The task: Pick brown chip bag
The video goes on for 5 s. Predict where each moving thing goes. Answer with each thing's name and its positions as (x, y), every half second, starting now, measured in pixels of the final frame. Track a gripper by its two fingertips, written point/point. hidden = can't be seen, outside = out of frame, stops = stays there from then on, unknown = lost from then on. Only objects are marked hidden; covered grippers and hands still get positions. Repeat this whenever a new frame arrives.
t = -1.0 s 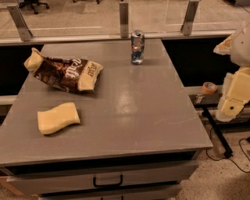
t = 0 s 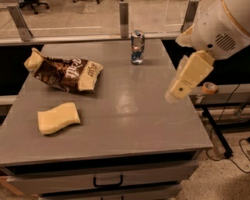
brown chip bag: (64, 72) (64, 72) (64, 72) (64, 72) (64, 72) (64, 72) (64, 72) (63, 71) (59, 69) (59, 67) (59, 67)
robot gripper: (169, 99)/(177, 41) (118, 85)/(138, 35) (84, 77)/(112, 37) (76, 82)/(103, 45) (69, 86)/(94, 53) (62, 88)/(85, 59) (55, 84)/(76, 59) (50, 80)/(68, 59) (48, 77)/(62, 60) (50, 74)/(57, 64) (51, 73)/(56, 66)

